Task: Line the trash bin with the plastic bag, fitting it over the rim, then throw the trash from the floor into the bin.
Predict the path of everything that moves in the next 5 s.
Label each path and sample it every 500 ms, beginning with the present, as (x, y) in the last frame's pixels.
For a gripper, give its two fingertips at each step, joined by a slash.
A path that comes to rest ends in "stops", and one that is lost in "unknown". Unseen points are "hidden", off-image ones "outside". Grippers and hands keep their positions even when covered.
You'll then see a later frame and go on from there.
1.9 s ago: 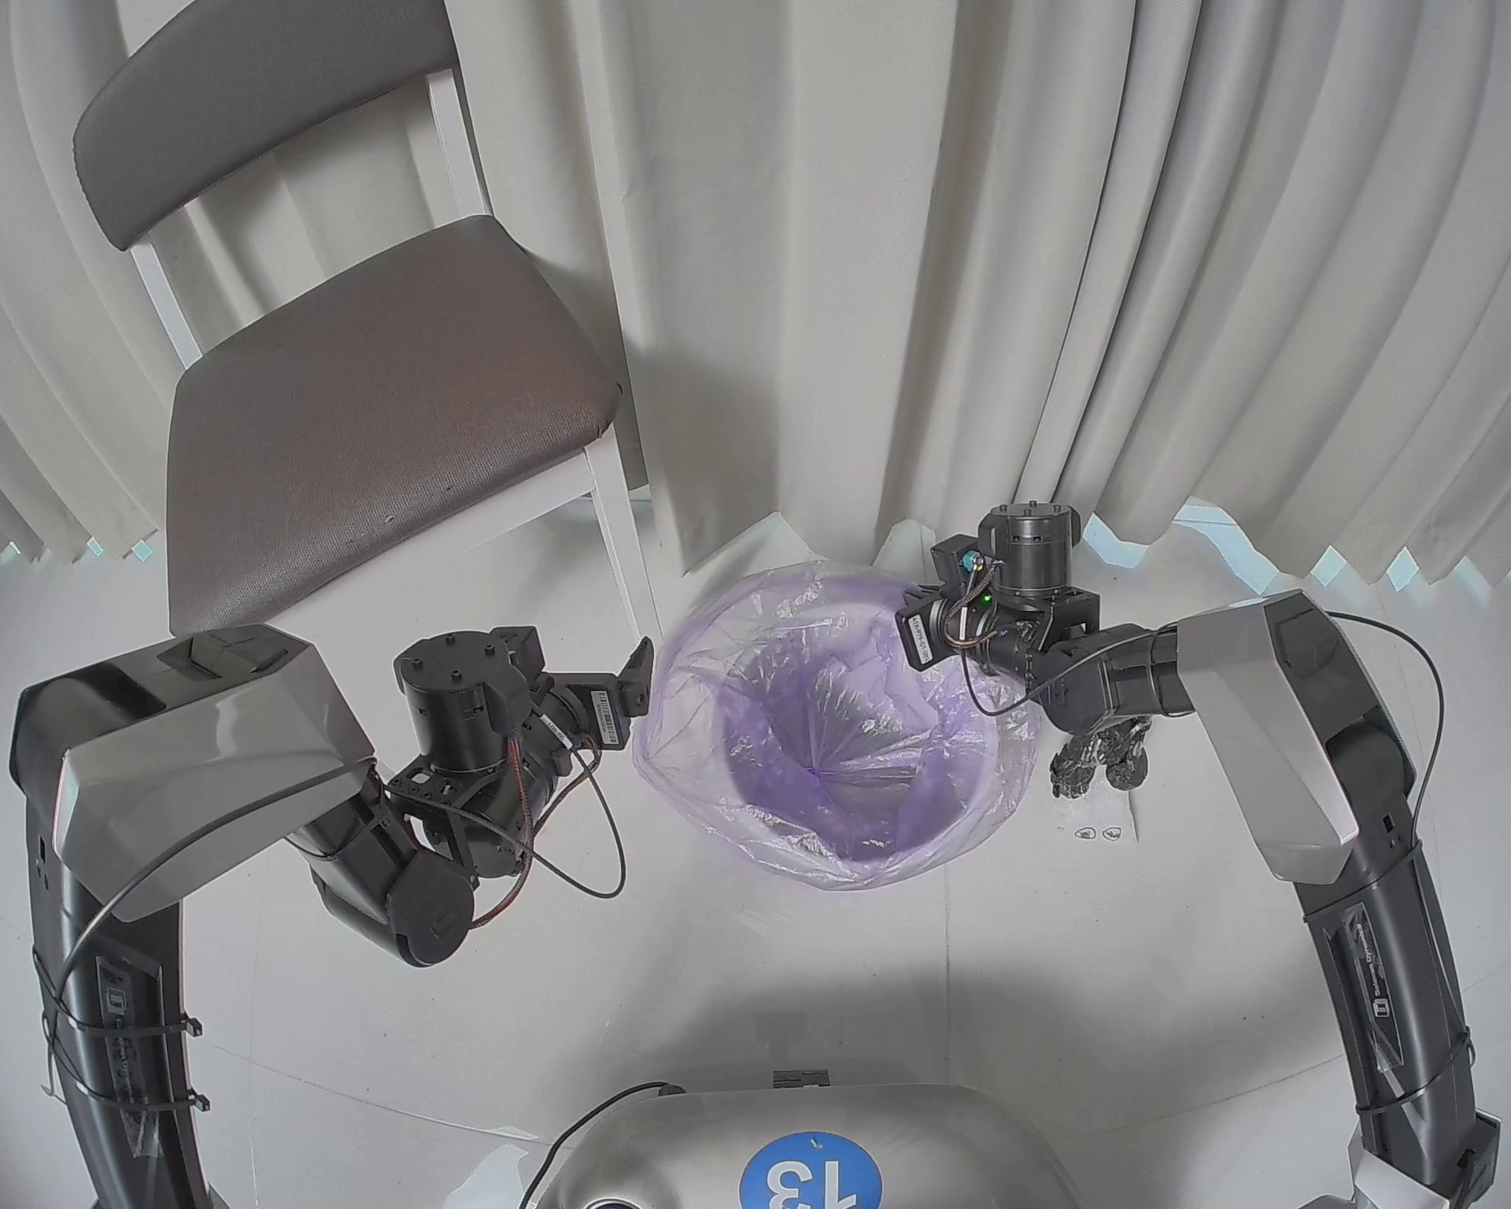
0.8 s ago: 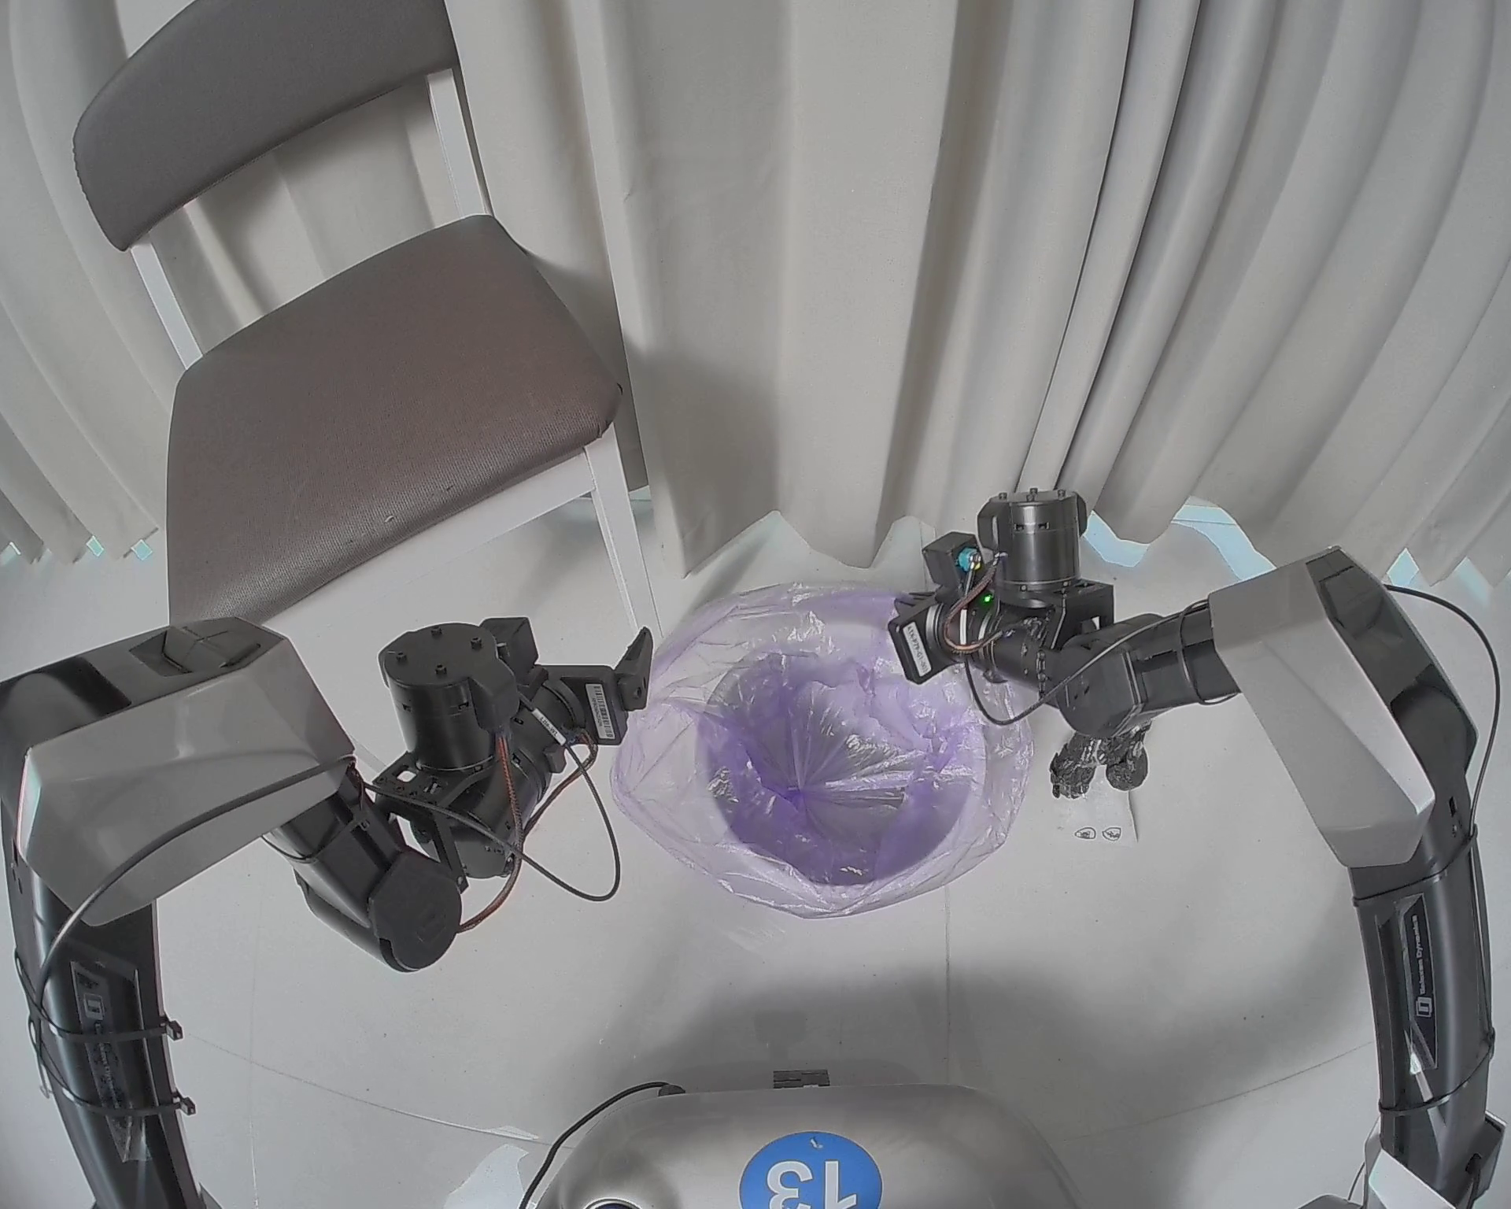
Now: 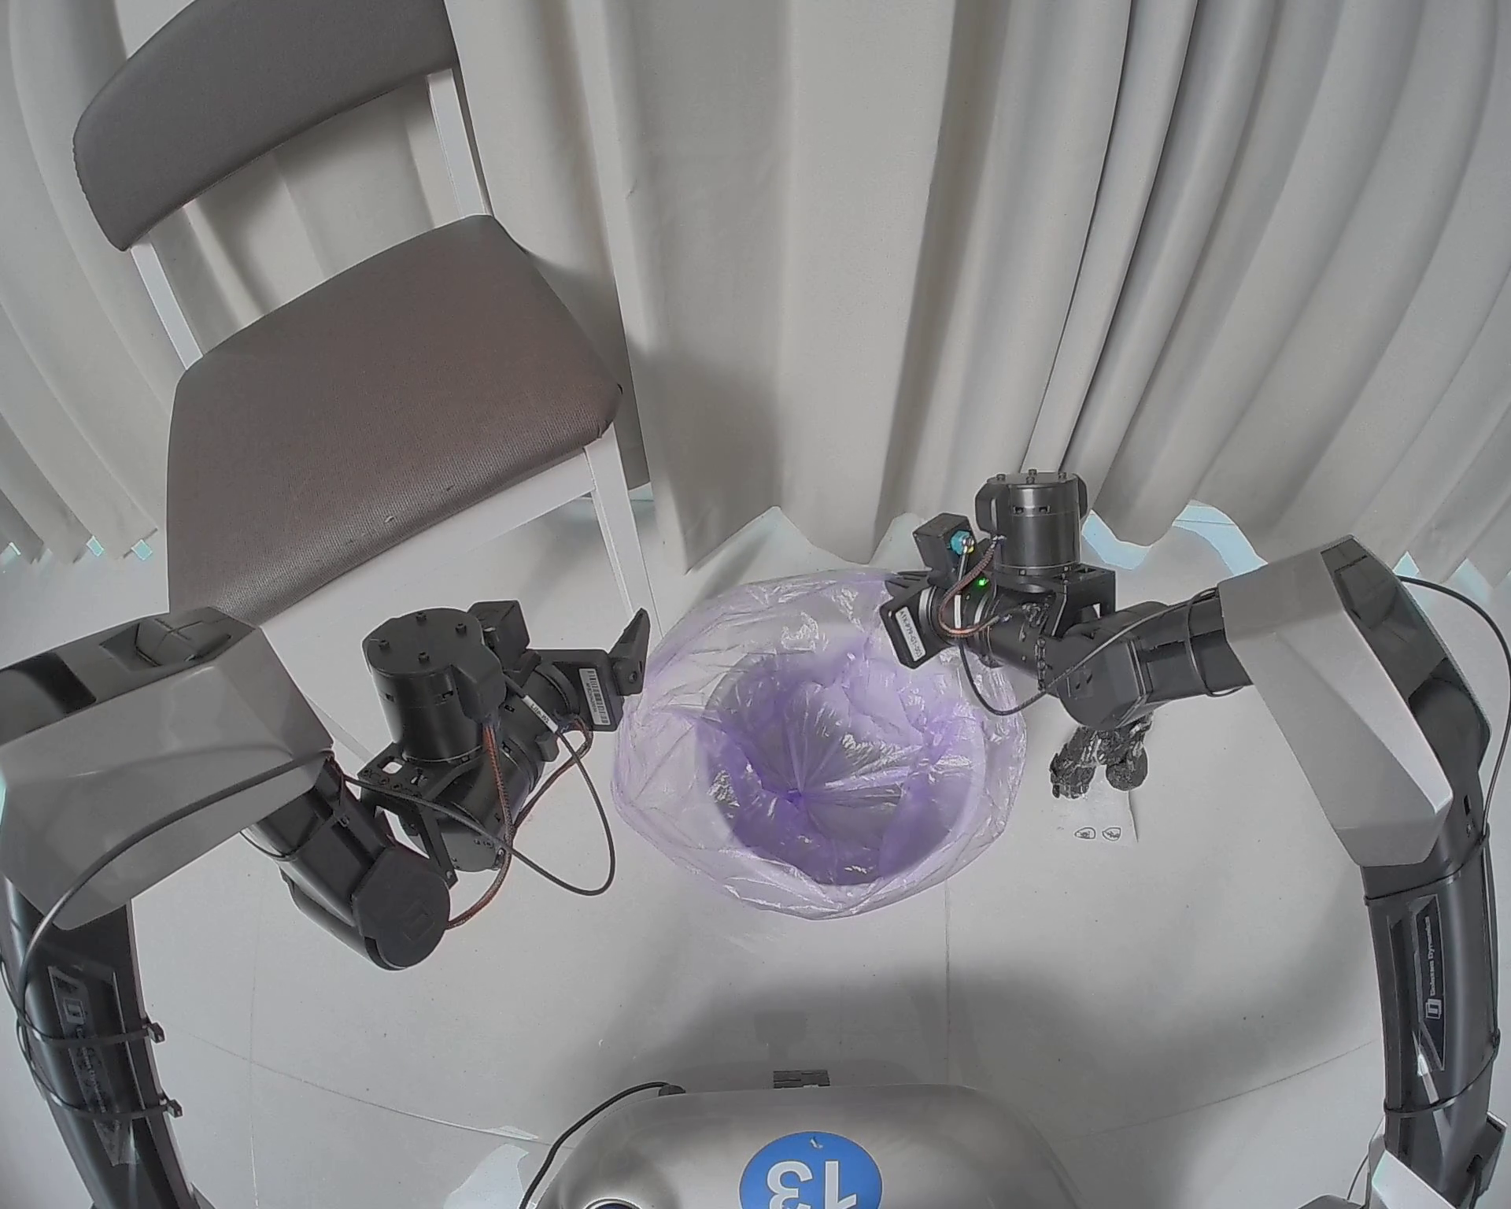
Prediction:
white round trash bin: (841, 758) (838, 763) (810, 802) (803, 815) stops
purple plastic bag: (824, 746) (829, 751) (800, 792) (796, 793) (799, 787) (796, 796) (797, 797) (798, 808) (802, 833) stops
robot's left gripper: (524, 626)/(646, 628) (529, 628)/(650, 630) (528, 625)/(649, 627) (537, 644)/(658, 649) (533, 669)/(648, 675) (541, 684)/(654, 690) (542, 719)/(647, 725) (540, 746)/(640, 753) (551, 781)/(648, 790) (536, 761)/(634, 768) (527, 785)/(623, 813)
robot's right gripper: (895, 575)/(899, 573) (892, 613)/(896, 611) (850, 661)/(854, 658) (886, 587)/(890, 584) (857, 604)/(901, 579) (851, 658)/(944, 607) (899, 658)/(996, 627) (904, 683)/(996, 655) (902, 725)/(990, 697) (921, 703)/(1010, 675) (1002, 782)/(1090, 732)

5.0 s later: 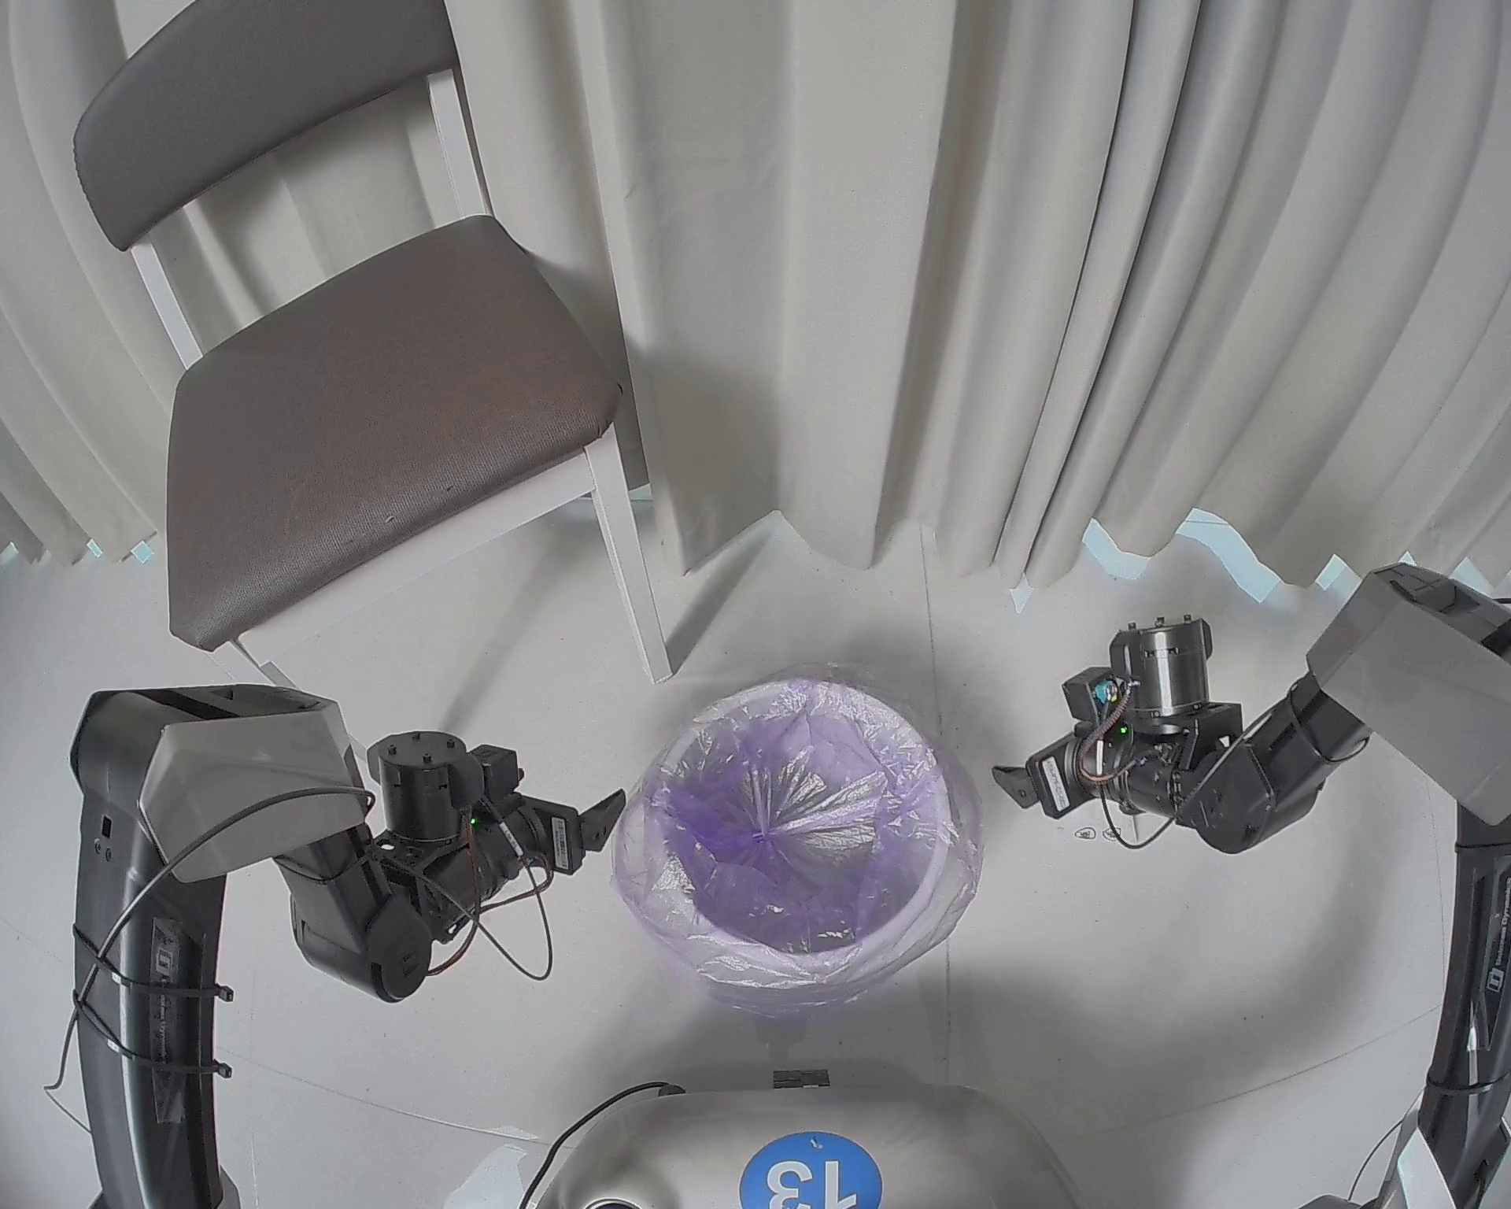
robot's left gripper: (527, 785)/(623, 813) (556, 829)/(650, 870) (573, 852)/(665, 896) (577, 848)/(670, 889) (563, 834)/(657, 868) (556, 838)/(651, 878) (523, 812)/(619, 863) (508, 767)/(611, 823) (544, 760)/(653, 834) (540, 714)/(662, 791) (516, 676)/(652, 734)
robot's right gripper: (1002, 782)/(1090, 732) (966, 851)/(1058, 787) (938, 906)/(1026, 842) (913, 893)/(997, 839) (908, 869)/(991, 818) (954, 894)/(1042, 835) (897, 843)/(998, 759) (902, 739)/(1021, 671) (936, 703)/(1056, 627) (1062, 677)/(1182, 598) (1133, 733)/(1248, 660)

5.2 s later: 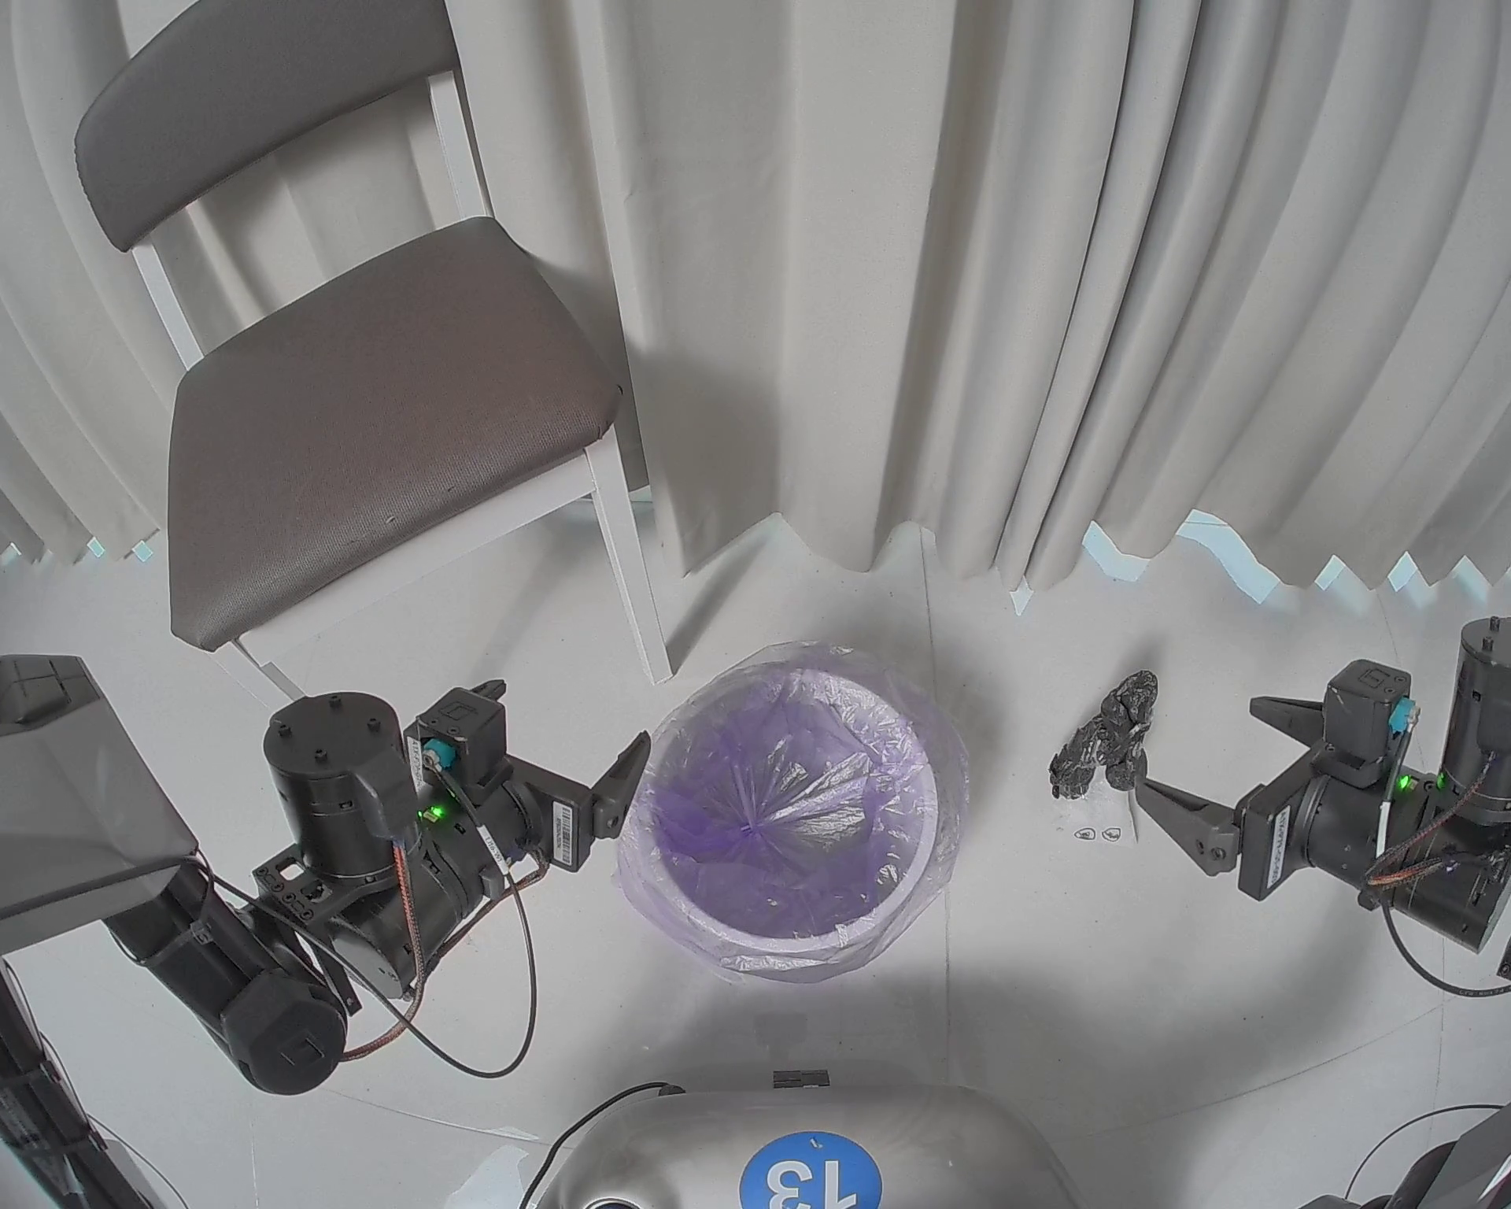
robot's left gripper: (509, 703)/(644, 758) (518, 717)/(654, 753) (518, 683)/(665, 719) (438, 651)/(580, 691) (409, 678)/(564, 735) (385, 669)/(537, 730) (381, 693)/(531, 755) (379, 709)/(528, 774) (389, 720)/(537, 787) (443, 791)/(585, 877) (459, 747)/(605, 828)
robot's right gripper: (1154, 785)/(1263, 715) (1229, 698)/(1314, 665) (1191, 699)/(1267, 702) (1152, 719)/(1223, 729) (1129, 701)/(1199, 720) (1104, 683)/(1167, 711) (1087, 716)/(1149, 742) (1084, 728)/(1146, 753) (1111, 739)/(1121, 743) (1109, 748)/(1113, 749) (1139, 701)/(1143, 701)

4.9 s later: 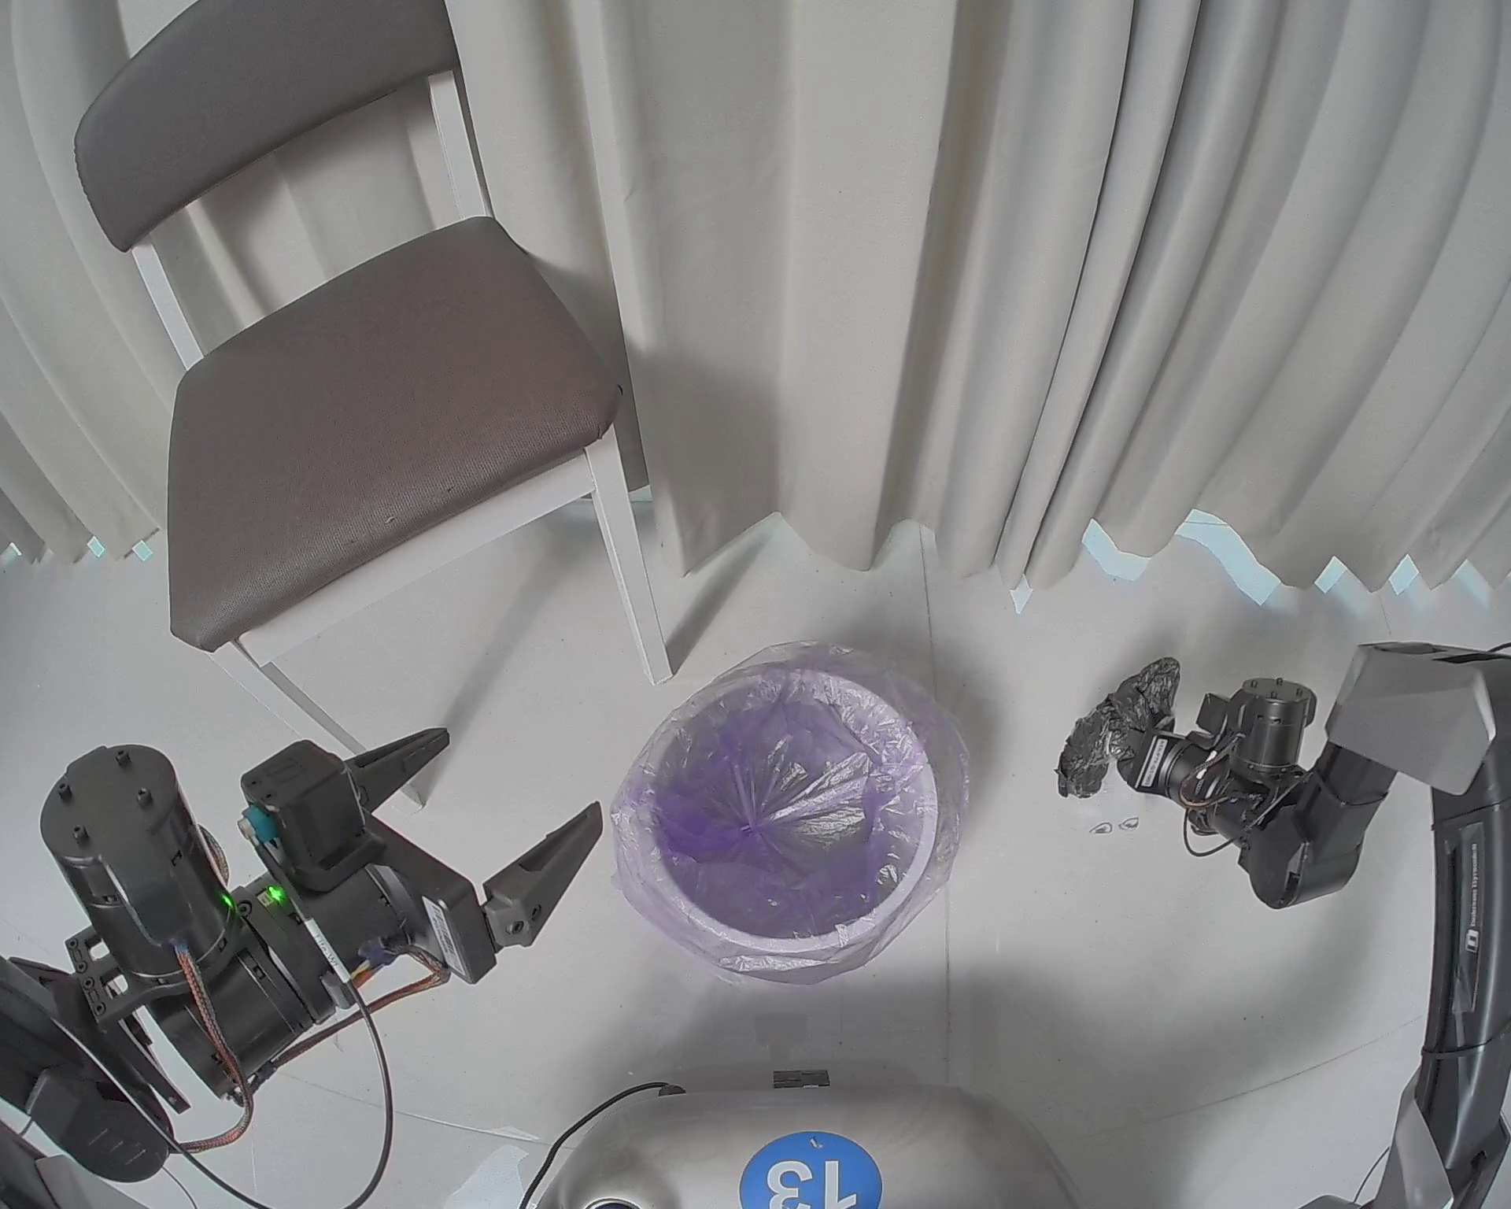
crumpled black plastic: (1119, 727) (1038, 628) (899, 630) (775, 710) (760, 737) (796, 725) (807, 728) (772, 754) (772, 760) (773, 779) (774, 799)
white printed wrapper: (1112, 798) (1023, 729) (892, 748) (782, 819) (767, 836) (795, 822) (801, 823) (771, 842) (773, 836) (780, 848) (787, 860)
robot's left gripper: (454, 746)/(600, 826) (455, 690)/(608, 768) (436, 627)/(595, 691) (405, 607)/(564, 669) (405, 616)/(563, 683) (407, 624)/(565, 693) (406, 631)/(563, 700) stops
robot's right gripper: (1132, 725)/(1135, 725) (1087, 625)/(1092, 624) (892, 648)/(899, 645) (768, 747)/(775, 745) (771, 775)/(777, 773) (867, 723)/(873, 722) (801, 751)/(807, 750) (787, 764)/(792, 763) (784, 785)/(789, 784) (785, 828)/(790, 827) (781, 819)/(786, 817)

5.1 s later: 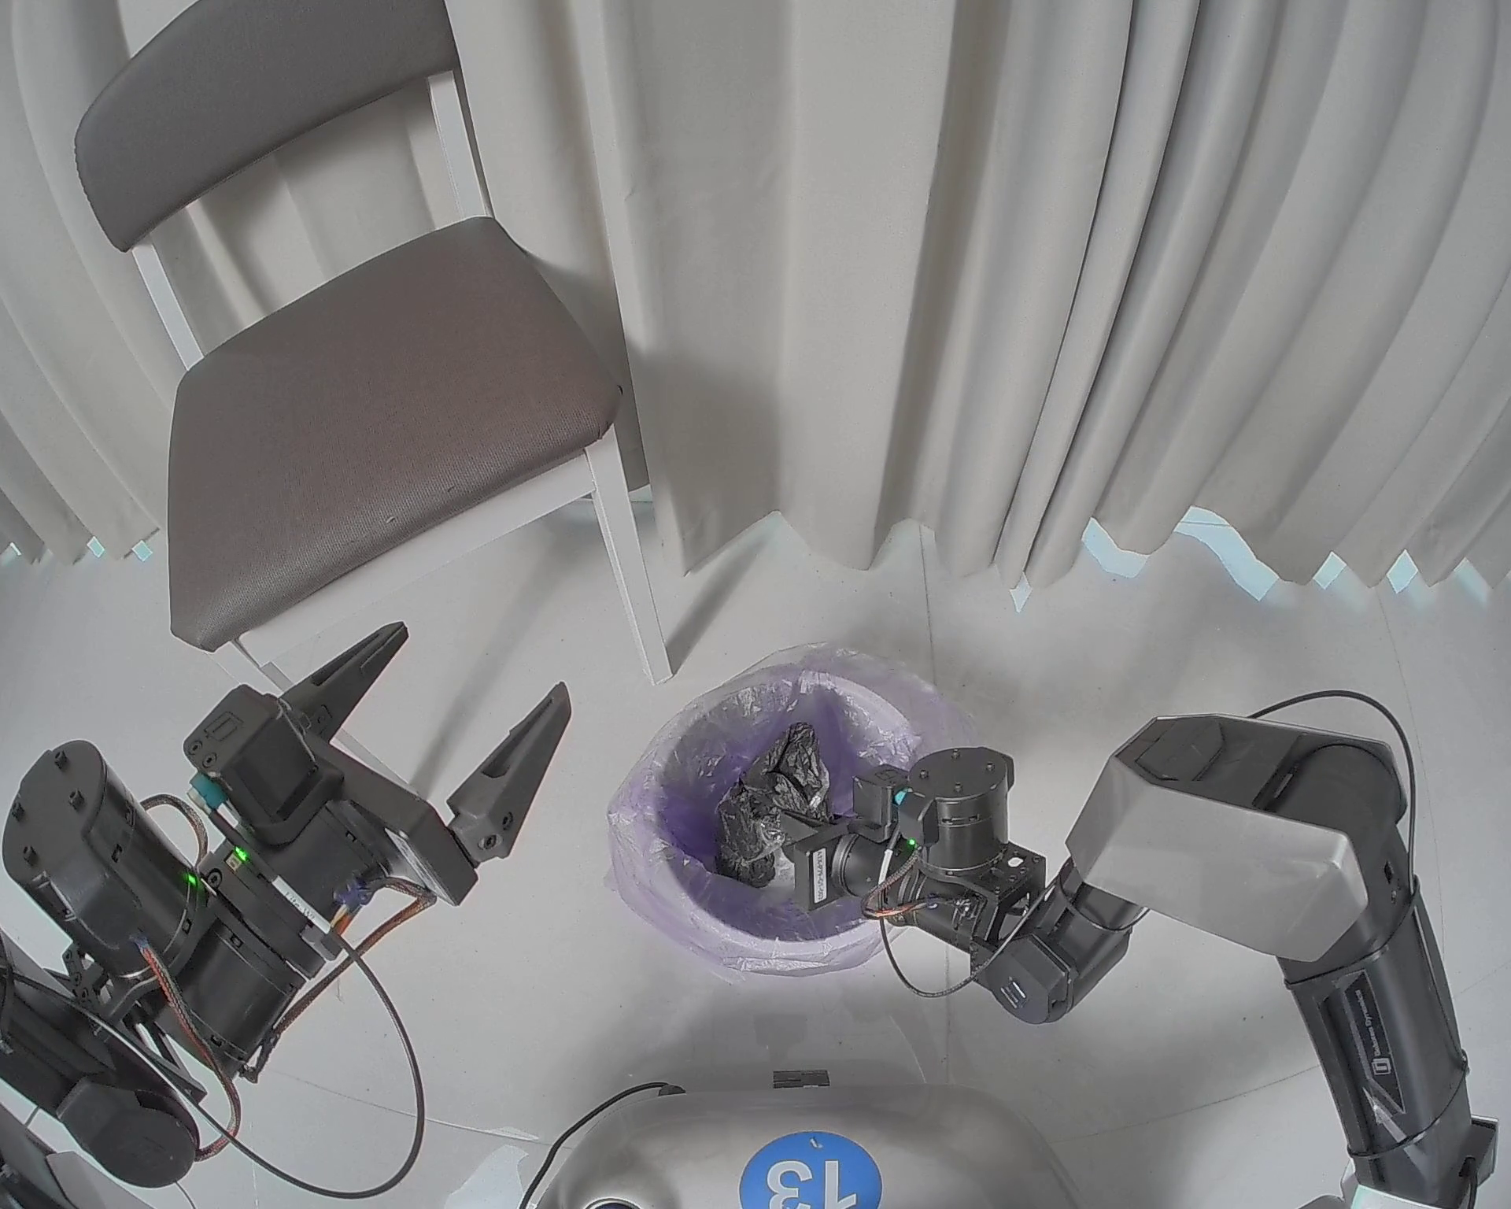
crumpled black plastic: (774, 803) (777, 776) (780, 750) (778, 737) (781, 735) (768, 785) (758, 806) (750, 815) stops
white printed wrapper: (789, 862) (787, 847) (785, 832) (780, 826) (783, 825) (795, 847) stops
robot's left gripper: (410, 641)/(566, 710) (403, 634)/(558, 701) (395, 628)/(551, 695) (393, 627)/(549, 693) (392, 623)/(547, 689) (391, 620)/(547, 685) (391, 621)/(547, 685) (394, 627)/(549, 691) (401, 636)/(554, 701) (405, 641)/(557, 706) (412, 652)/(562, 717)
robot's right gripper: (783, 811)/(788, 809) (802, 782)/(807, 780) (797, 755)/(802, 753) (789, 752)/(795, 750) (792, 749)/(798, 747) (769, 757)/(825, 741) (742, 763)/(850, 731) (854, 747)/(955, 724) (947, 715)/(1039, 703) (935, 745)/(1025, 732) (907, 764)/(993, 748)

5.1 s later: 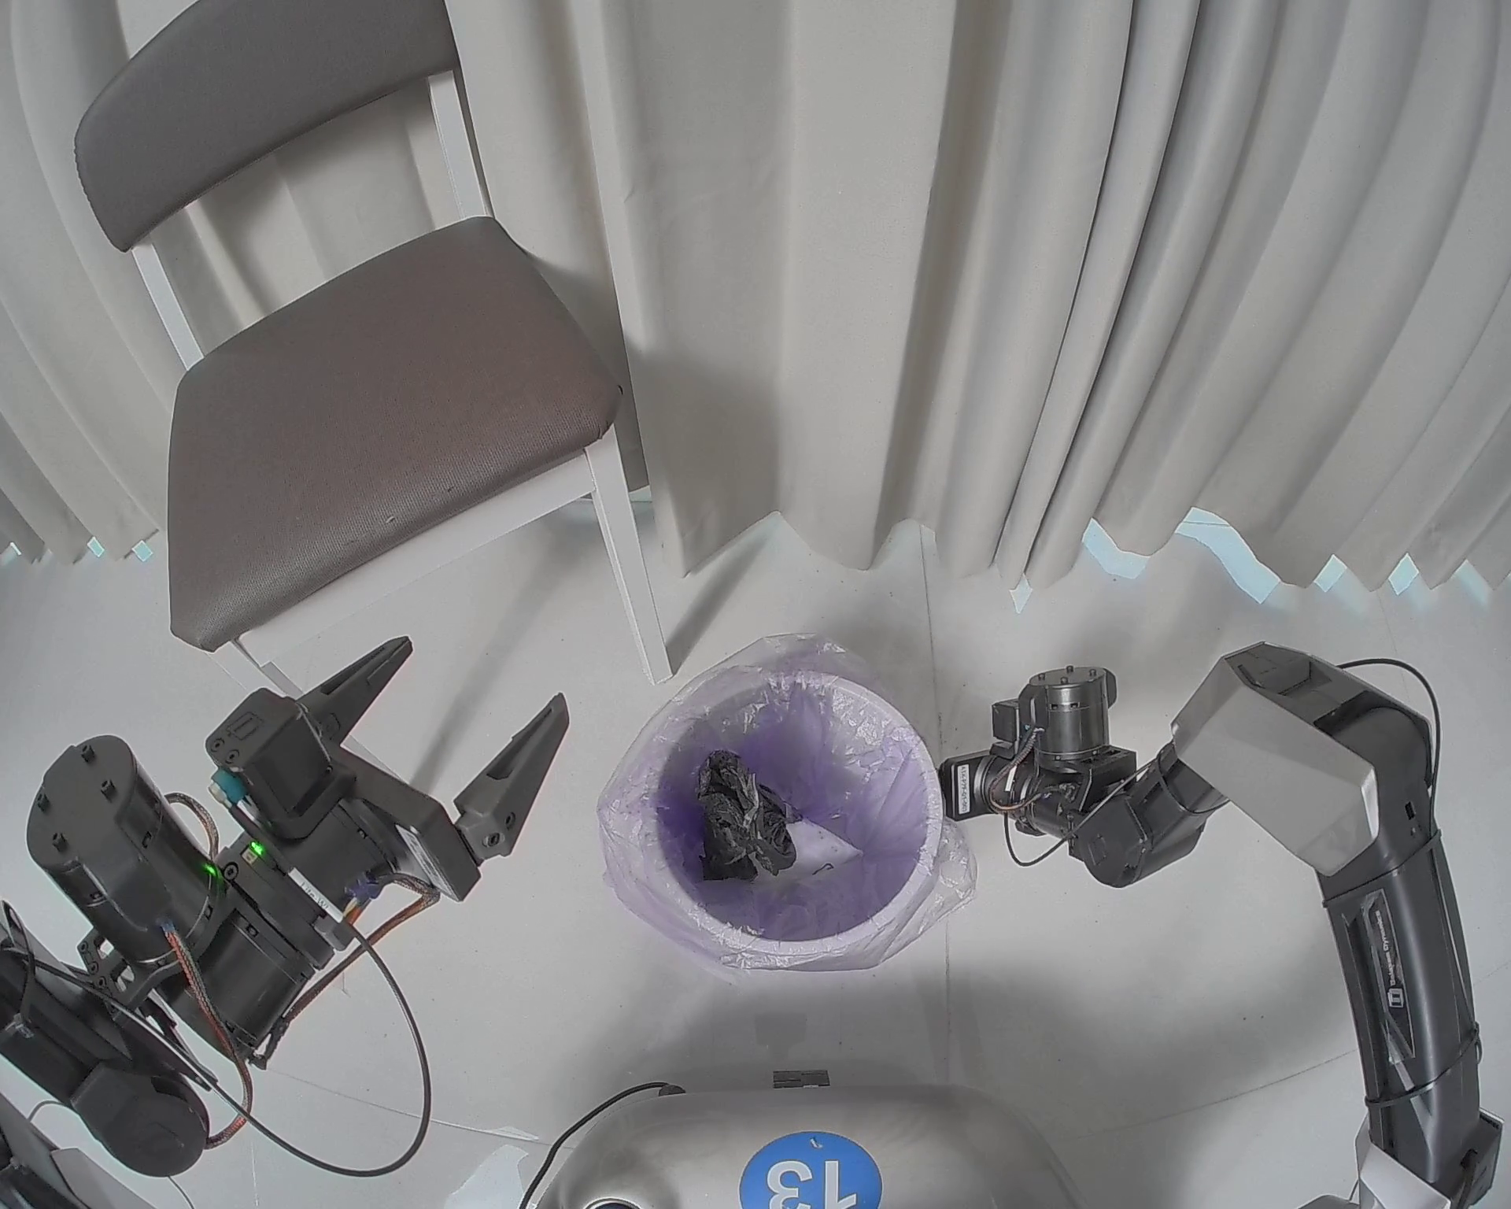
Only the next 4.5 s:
robot's left gripper: (417, 658)/(566, 723) (431, 724)/(569, 785) (467, 809)/(577, 866) (531, 795)/(620, 848) (563, 724)/(643, 775) (588, 760)/(660, 812) (539, 763)/(613, 821) (480, 724)/(565, 793) (453, 666)/(558, 740) (272, 481)/(397, 508)
robot's right gripper: (904, 768)/(990, 751) (954, 734)/(1041, 718) (1053, 711)/(1150, 692) (1156, 674)/(1256, 652) (1206, 667)/(1303, 643) (1197, 679)/(1292, 651) (1197, 698)/(1292, 669) (1244, 780)/(1338, 743) (1310, 730)/(1392, 720) (1318, 549)/(1409, 568)

